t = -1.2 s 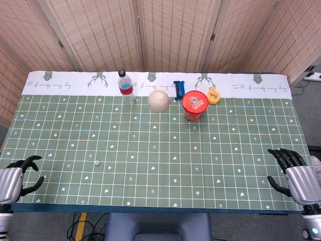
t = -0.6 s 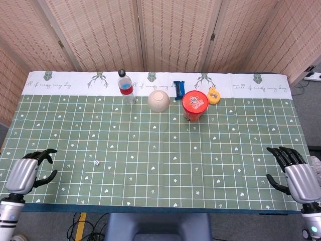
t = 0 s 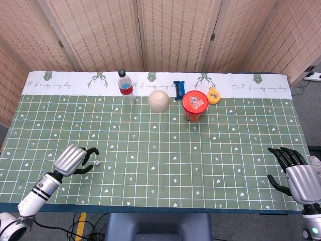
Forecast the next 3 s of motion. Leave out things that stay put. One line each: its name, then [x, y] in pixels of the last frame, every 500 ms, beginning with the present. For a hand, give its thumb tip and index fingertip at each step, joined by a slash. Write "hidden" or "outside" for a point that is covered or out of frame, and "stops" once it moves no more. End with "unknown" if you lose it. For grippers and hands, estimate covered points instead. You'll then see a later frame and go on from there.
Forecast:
small white die: [97, 163] [97, 163] [97, 163] [97, 162] [101, 162] [121, 154] [146, 156]
left robot hand: [92, 166]/[98, 154] [100, 167]/[106, 157] [98, 166]/[102, 158] [97, 165]/[99, 159] [101, 165]/[102, 159] [110, 157]/[110, 136] [102, 151]/[99, 119]

